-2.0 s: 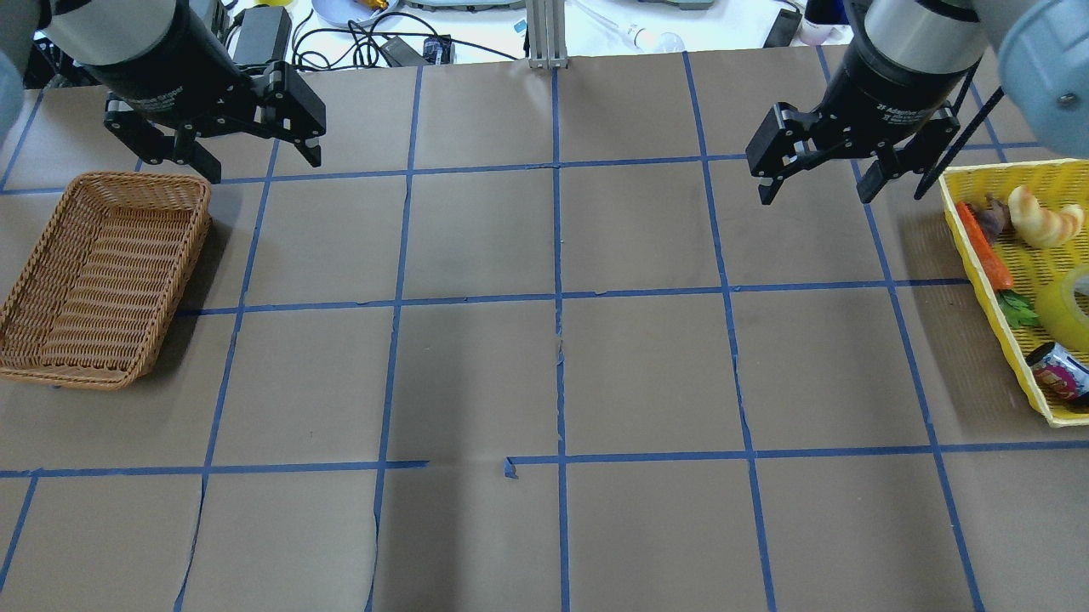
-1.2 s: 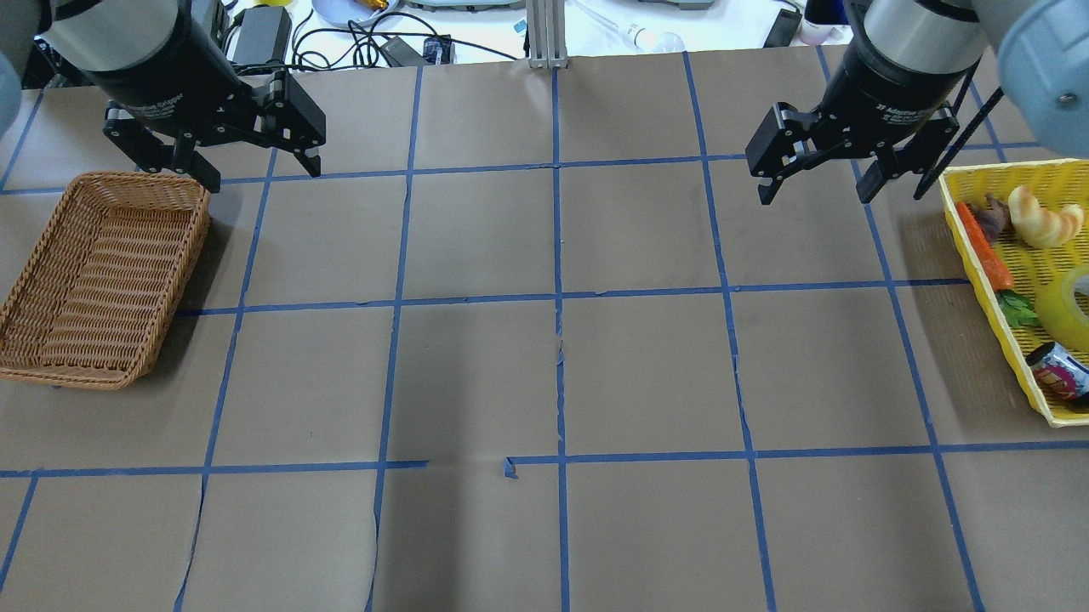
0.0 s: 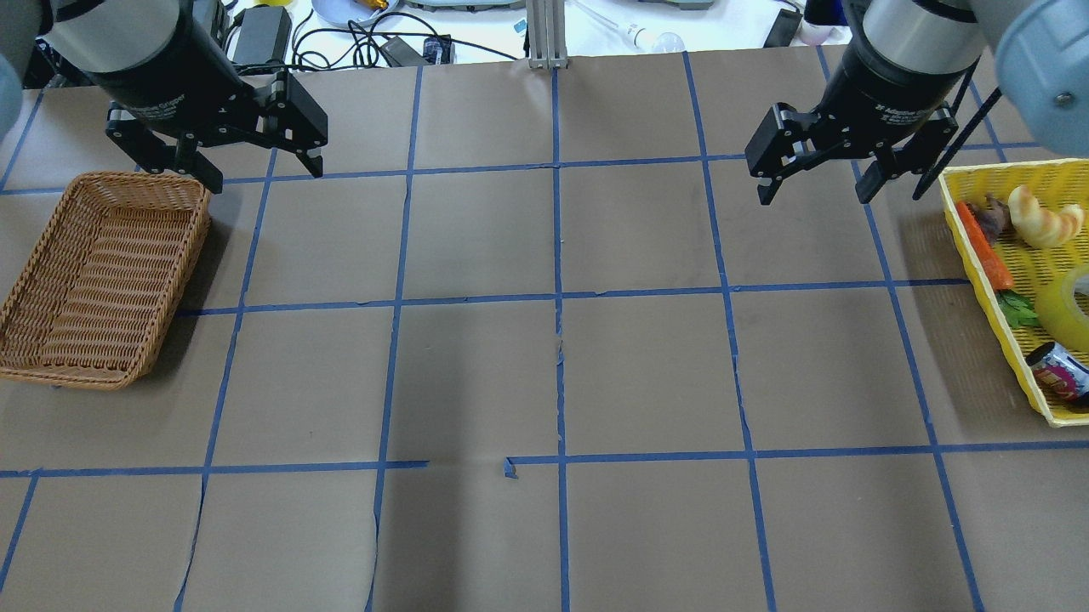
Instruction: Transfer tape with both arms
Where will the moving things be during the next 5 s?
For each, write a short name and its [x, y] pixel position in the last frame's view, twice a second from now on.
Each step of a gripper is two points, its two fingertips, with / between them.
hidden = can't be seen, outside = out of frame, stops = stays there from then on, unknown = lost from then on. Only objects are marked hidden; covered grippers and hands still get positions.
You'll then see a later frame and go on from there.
yellow tape roll: [1077, 308] [1077, 308] [1077, 308] [1077, 308] [1077, 308] [1077, 308] [1077, 308] [1076, 306] [1030, 284] [940, 244] [851, 204]
robot's right gripper: [765, 197]/[855, 197] [765, 197]/[855, 197] [832, 184]/[925, 186] [1008, 160]/outside [1041, 206]/outside [1028, 243]/outside [1021, 270]/outside [1025, 283]/[1081, 301] [1058, 276]/[1075, 282] [1059, 222]/[1078, 228] [866, 172]/[883, 177]

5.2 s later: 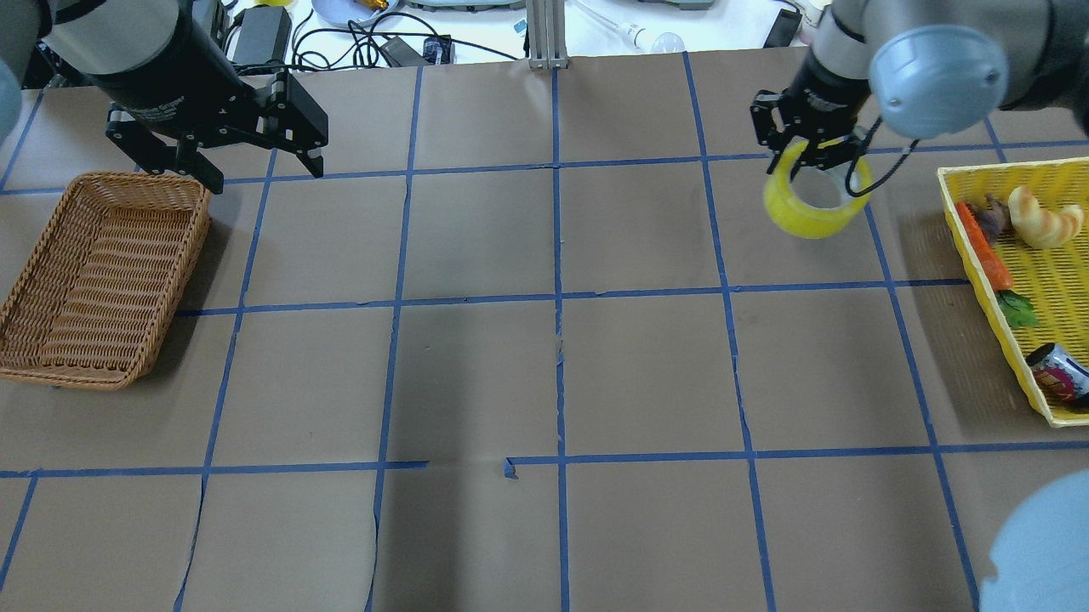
yellow tape roll: [817, 189] [709, 204] [562, 257] [553, 265] [553, 265] [553, 265] [553, 265] [553, 265] [552, 261] [551, 253] [528, 215]
robot's left gripper: [226, 185]/[317, 169] [225, 185]/[317, 169] [226, 187]/[317, 170] [226, 187]/[317, 170] [226, 187]/[317, 170] [283, 187]/[367, 160] [420, 200]/[487, 178] [474, 238]/[534, 224] [490, 255]/[541, 244] [512, 256]/[530, 252] [480, 207]/[493, 203]
robot's right gripper: [775, 169]/[790, 176] [614, 198]/[626, 206] [531, 231]/[541, 240] [519, 229]/[541, 249] [538, 182]/[595, 213] [630, 150]/[703, 166] [659, 160]/[733, 172] [662, 149]/[736, 159] [685, 146]/[762, 146] [752, 145]/[835, 144] [773, 149]/[856, 147]

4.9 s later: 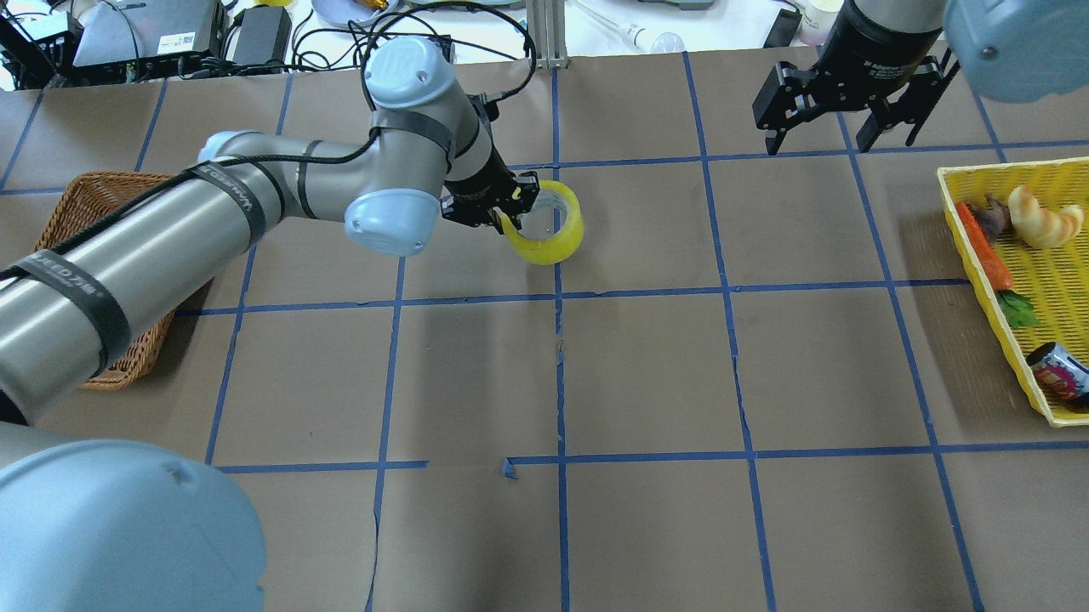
yellow tape roll: [543, 223] [468, 184] [244, 205] [125, 242] [121, 263] [131, 270] stops
robot's left gripper: [499, 222]/[512, 218] [348, 167]/[362, 165] [163, 191]/[176, 192] [85, 228]/[96, 231] [85, 247]/[98, 251] [71, 230]/[118, 242] [137, 185]/[200, 189] [278, 182]/[357, 174] [325, 194]/[413, 184] [251, 183]/[340, 171] [244, 189]/[332, 177]
robot's right gripper: [772, 148]/[856, 146] [769, 164]/[854, 162] [768, 169]/[853, 168] [767, 169]/[851, 168] [766, 170]/[850, 169] [766, 170]/[850, 169] [767, 170]/[851, 169] [768, 170]/[852, 169] [768, 170]/[852, 169] [757, 181]/[841, 178] [747, 191]/[830, 188]

